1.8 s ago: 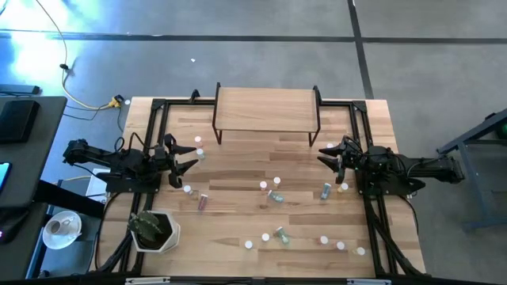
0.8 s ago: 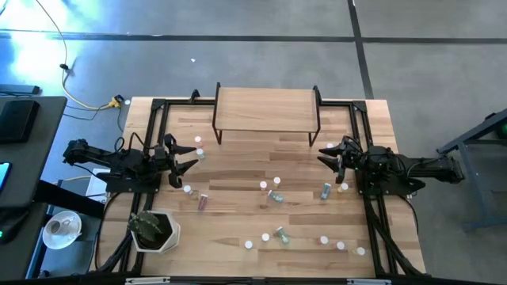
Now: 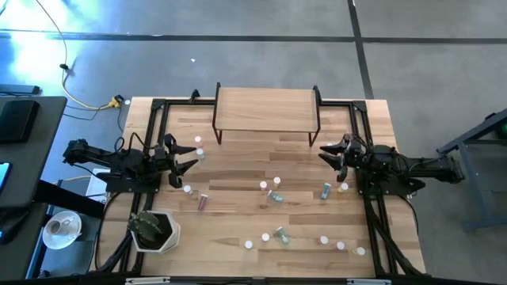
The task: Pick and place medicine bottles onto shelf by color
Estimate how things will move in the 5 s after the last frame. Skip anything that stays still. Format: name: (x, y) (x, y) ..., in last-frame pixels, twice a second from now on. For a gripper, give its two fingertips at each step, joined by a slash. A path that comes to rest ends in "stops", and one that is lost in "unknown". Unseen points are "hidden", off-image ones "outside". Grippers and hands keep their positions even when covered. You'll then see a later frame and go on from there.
robot's right gripper: (318, 154)/(319, 148) (329, 143)/(330, 136) (340, 122)/(343, 117) (344, 117)/(349, 113) (339, 131)/(344, 129) (340, 142)/(348, 140) (331, 148)/(338, 142) (328, 151)/(335, 145) stops

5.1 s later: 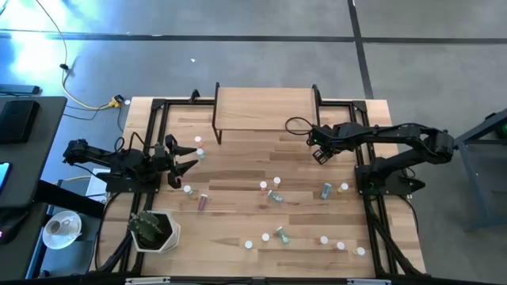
blue bottle with white cap: hidden hidden hidden hidden (301, 125) (312, 83) hidden hidden hidden hidden hidden
robot's right gripper: (328, 149)/(332, 145) (327, 152)/(331, 149) (325, 159)/(329, 156) (309, 162)/(312, 159) (301, 123)/(305, 119) (316, 79)/(320, 76) (311, 82)/(315, 80) (304, 94)/(308, 90) stops

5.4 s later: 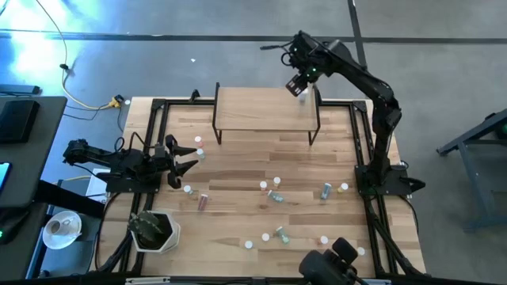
robot's left gripper: (197, 151)/(198, 161) (197, 150)/(198, 161) (198, 151)/(200, 163) (197, 153)/(197, 165) (197, 167)/(197, 179) (199, 173)/(199, 184) (187, 176)/(189, 187) (185, 181)/(187, 193) stops
robot's right gripper: (299, 84)/(305, 78) (298, 81)/(304, 73) (305, 99)/(311, 92) (307, 113)/(313, 106) (300, 111)/(306, 104) stops

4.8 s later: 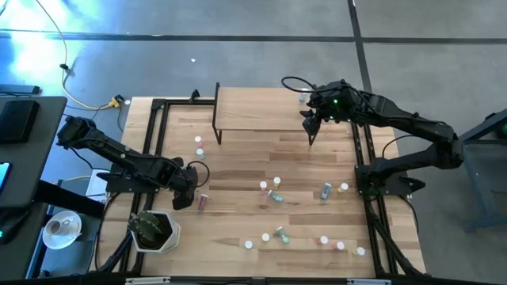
pale green bottle with white cap: hidden hidden (209, 166) (218, 132) hidden hidden hidden hidden hidden hidden hidden
robot's left gripper: (187, 184)/(188, 190) (188, 185)/(189, 191) (209, 162)/(209, 168) (215, 102)/(217, 109) (227, 72)/(229, 79) (227, 85)/(228, 91) (226, 89)/(227, 94) (226, 93)/(228, 98) (227, 94)/(228, 99) (226, 93)/(229, 100) (227, 86)/(229, 93)

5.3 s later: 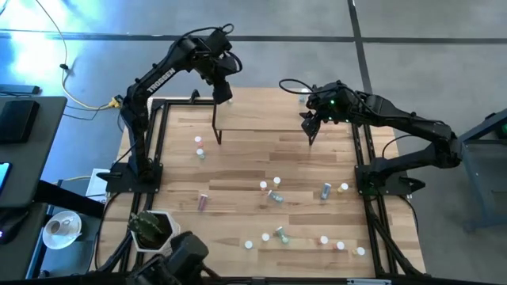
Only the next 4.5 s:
robot's left gripper: (226, 87)/(229, 94) (240, 113)/(239, 120) (241, 131)/(240, 138) (244, 147)/(243, 154) (244, 156)/(243, 164) (238, 167)/(238, 175) stops
robot's right gripper: (300, 114)/(306, 107) (301, 124)/(306, 117) (294, 146)/(298, 137) (288, 167)/(289, 158) (285, 174)/(286, 165) (278, 182)/(278, 173) (275, 184)/(276, 175) stops

